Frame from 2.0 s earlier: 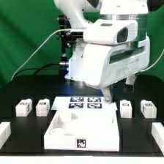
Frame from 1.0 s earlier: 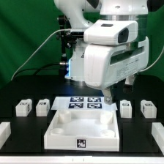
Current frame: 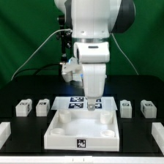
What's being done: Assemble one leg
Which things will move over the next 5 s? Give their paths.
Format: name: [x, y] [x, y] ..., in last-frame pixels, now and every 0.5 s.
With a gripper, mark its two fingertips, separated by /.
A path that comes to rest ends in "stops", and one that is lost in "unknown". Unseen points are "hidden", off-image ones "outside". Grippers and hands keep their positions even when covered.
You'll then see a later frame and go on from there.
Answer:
white square tabletop: [83, 130] [83, 130] [85, 131] [87, 132] [91, 133] [109, 136] [123, 139] stops
gripper: [91, 109]/[88, 100] [84, 122]/[84, 112] [84, 117]/[84, 116] [84, 117]/[84, 116] [86, 118]/[86, 117] [112, 127]/[112, 126] [114, 127]/[114, 126] [115, 132]/[112, 121] [115, 133]/[112, 121] [115, 132]/[112, 120] [131, 109]/[141, 101]

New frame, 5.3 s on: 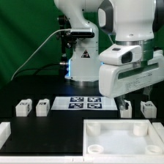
white table leg with tags: [149, 109] [149, 109] [149, 109] [149, 109] [149, 109] [149, 109] [149, 109] [149, 109] [140, 96] [133, 84] [131, 84]
gripper: [126, 109]/[143, 102] [140, 102]/[163, 100] [140, 101]/[163, 100] [138, 105]/[160, 104] [139, 107]/[161, 107] [141, 109]/[158, 109] [145, 109]/[154, 109] [145, 109]/[154, 109] [132, 96]/[143, 94] [130, 94]/[141, 92] [124, 84]/[136, 82]

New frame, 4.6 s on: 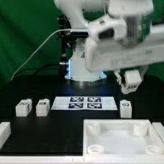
white table leg with tags: [131, 82] [131, 85] [134, 95] [141, 109] [153, 117] [154, 127] [156, 131] stops
gripper: [126, 87]/[138, 85] [123, 83]/[135, 82] [127, 103]/[141, 102] [134, 106]/[148, 104] [144, 115]/[159, 113] [145, 126]/[160, 124] [149, 131]/[163, 129] [149, 131]/[163, 129] [140, 133]/outside [139, 133]/outside [142, 119]/outside

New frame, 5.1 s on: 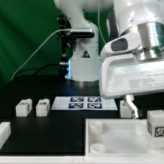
white square tabletop: [125, 138] [125, 138] [125, 138] [125, 139] [125, 139] [123, 139] [119, 139] [119, 139] [119, 139] [119, 139] [124, 138]
white table leg with tags: [157, 131] [157, 131] [157, 131] [158, 132] [156, 132] [155, 131] [152, 132] [155, 132] [155, 132] [154, 132] [151, 132]
gripper: [143, 119]/outside [142, 124]/outside [147, 124]/outside [151, 123]/outside [152, 122]/outside [160, 120]/outside [157, 123]/outside [153, 121]/outside [142, 122]/outside [133, 134]/outside [145, 132]/[159, 133]

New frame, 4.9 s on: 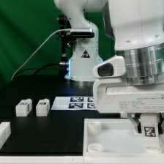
white square tabletop: [123, 138] [125, 139] [122, 139] [122, 139] [122, 139] [119, 138] [121, 139] [123, 139] [125, 139] stops
white table leg with tags: [151, 131] [151, 132] [153, 134] [155, 134] [155, 134] [147, 133] [150, 133] [153, 134] [156, 134] [157, 134] [157, 134]
gripper: [144, 133]/[158, 133] [148, 131]/[158, 135] [151, 131]/[154, 137] [148, 122]/outside [128, 132]/outside [137, 132]/[156, 131] [139, 131]/[156, 131] [146, 130]/[155, 136] [152, 128]/[152, 135] [151, 124]/outside [137, 131]/outside

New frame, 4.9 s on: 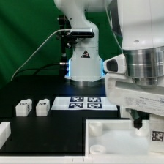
gripper: [138, 130]/outside [142, 132]/outside [151, 131]/[162, 137] [153, 132]/[155, 138] [151, 129]/outside [141, 132]/outside [146, 134]/outside [148, 131]/[160, 136] [153, 129]/[154, 137] [153, 128]/outside [144, 131]/outside

